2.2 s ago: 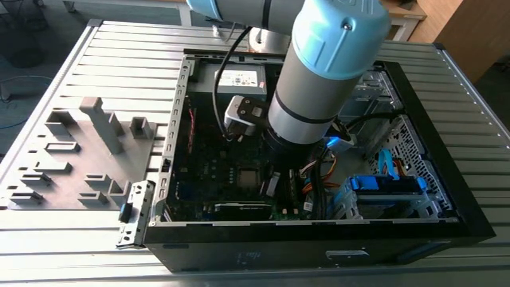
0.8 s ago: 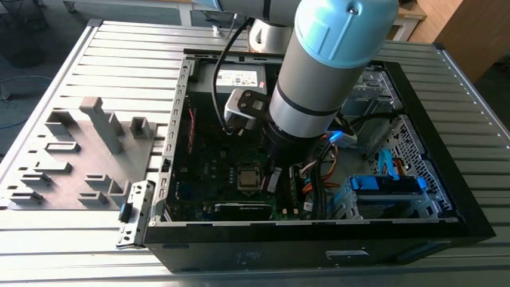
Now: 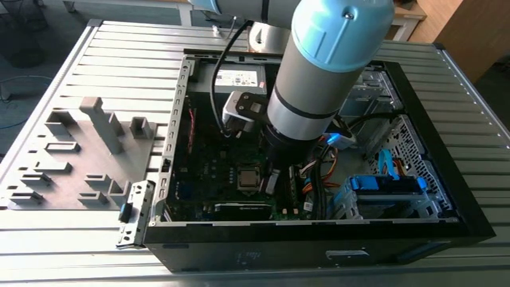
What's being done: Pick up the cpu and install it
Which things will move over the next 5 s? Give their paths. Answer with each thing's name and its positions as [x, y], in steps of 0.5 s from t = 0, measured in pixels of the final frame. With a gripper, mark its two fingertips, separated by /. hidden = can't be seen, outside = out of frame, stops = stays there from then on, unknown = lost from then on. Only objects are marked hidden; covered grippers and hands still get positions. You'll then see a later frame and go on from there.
gripper: [269, 185]/[269, 185] [266, 188]/[266, 188] [263, 191]/[263, 192] [260, 193]/[260, 193] [259, 195]/[259, 196] stops

